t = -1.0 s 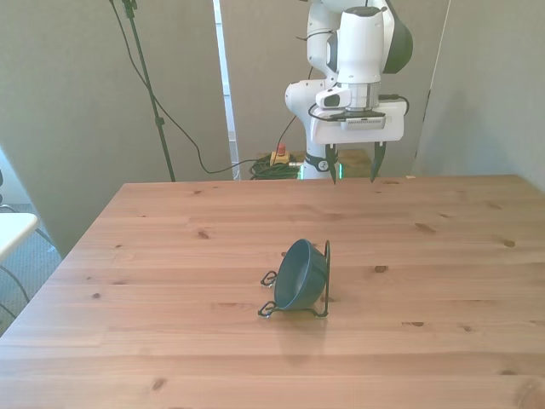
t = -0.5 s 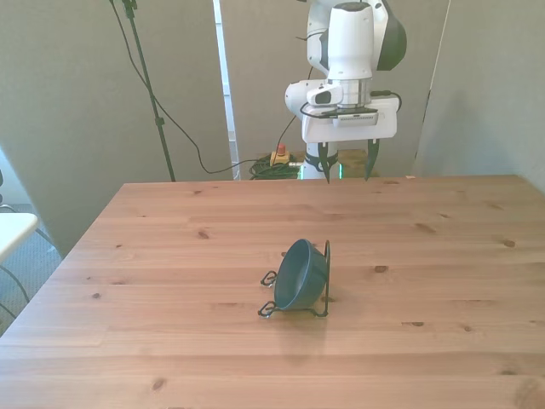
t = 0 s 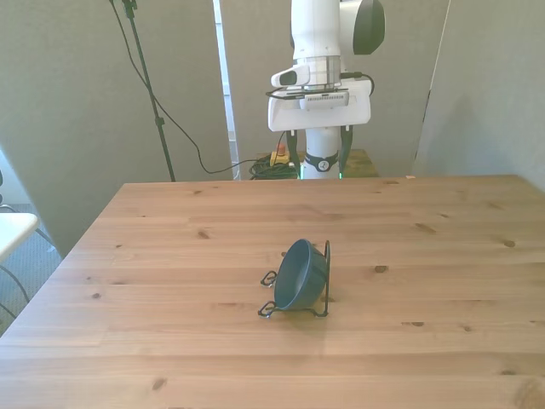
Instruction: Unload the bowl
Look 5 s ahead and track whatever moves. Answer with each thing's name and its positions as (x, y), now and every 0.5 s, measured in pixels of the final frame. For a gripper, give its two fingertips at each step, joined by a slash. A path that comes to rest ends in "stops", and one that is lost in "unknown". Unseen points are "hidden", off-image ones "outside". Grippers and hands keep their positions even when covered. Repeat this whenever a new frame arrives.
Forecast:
dark teal bowl: (301, 275) (301, 275) (301, 275) (301, 275) (301, 275) (301, 275) (296, 278) (284, 282) (288, 274) (309, 234) (323, 202)
gripper: (302, 174)/(340, 170) (264, 182)/(305, 177) (272, 223)/(310, 206) (275, 255)/(308, 231) (285, 261)/(316, 233) (284, 267)/(313, 237) (288, 262)/(301, 248) (290, 256)/(291, 255) (298, 255)/(298, 255) (329, 224)/(329, 224) (352, 180)/(352, 180)

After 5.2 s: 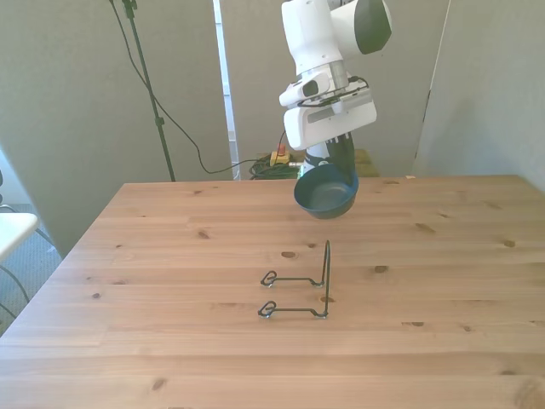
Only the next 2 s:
dark teal bowl: (326, 191) (314, 203) (311, 212) (311, 216) (312, 217)
gripper: (348, 181)/(348, 181) (338, 198)/(338, 198) (335, 212)/(335, 212) (335, 214)/(336, 213) (327, 211)/(343, 211)

